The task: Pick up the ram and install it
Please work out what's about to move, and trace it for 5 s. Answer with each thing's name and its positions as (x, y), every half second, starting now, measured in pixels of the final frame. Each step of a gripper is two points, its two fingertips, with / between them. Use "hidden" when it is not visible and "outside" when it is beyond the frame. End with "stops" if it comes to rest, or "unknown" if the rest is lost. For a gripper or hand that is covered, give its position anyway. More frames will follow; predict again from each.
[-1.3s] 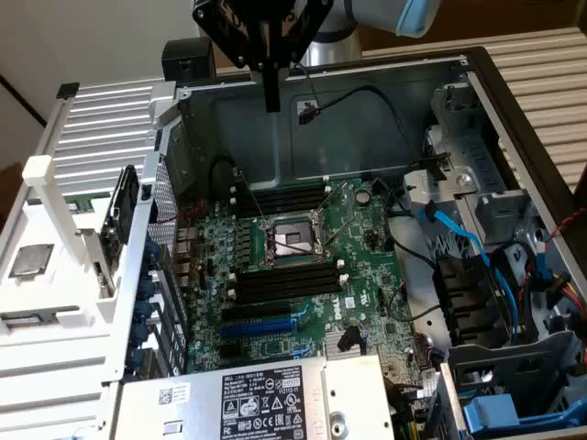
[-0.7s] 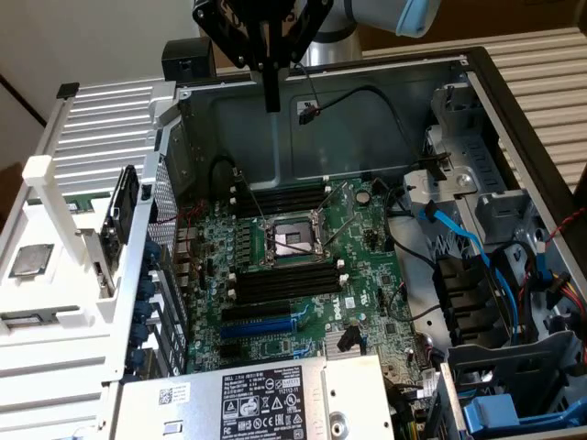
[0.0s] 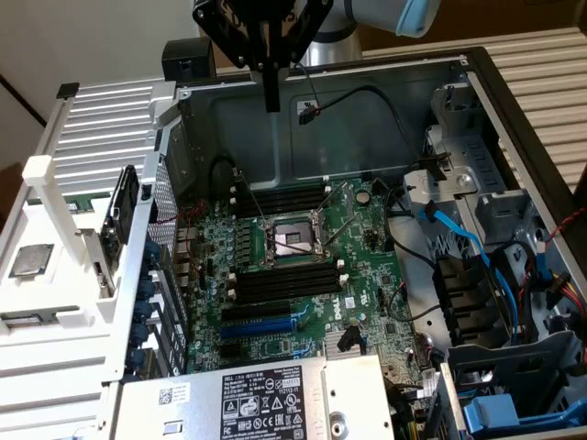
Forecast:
black two-finger gripper: (270, 111)/(277, 110) (261, 112)/(268, 111) (249, 113)/(257, 113) (233, 115)/(240, 114) (217, 117)/(225, 116) (198, 120)/(206, 119) (179, 122)/(186, 121) (157, 125)/(165, 124) (135, 127)/(143, 126) (112, 130)/(119, 129) (88, 133)/(96, 132)

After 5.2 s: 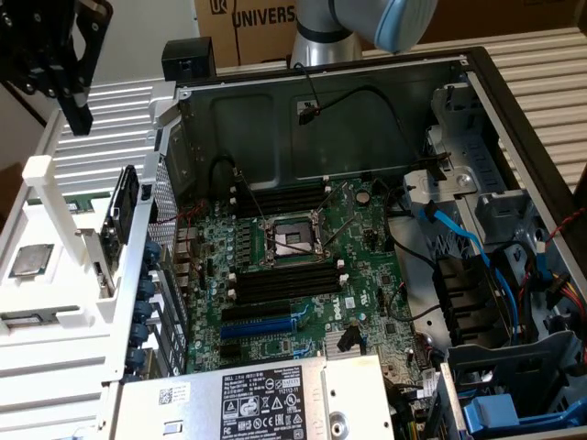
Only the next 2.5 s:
black two-finger gripper: (79, 134)/(86, 133) (54, 137)/(62, 136) (30, 141)/(38, 140) (7, 145)/(15, 144) outside outside

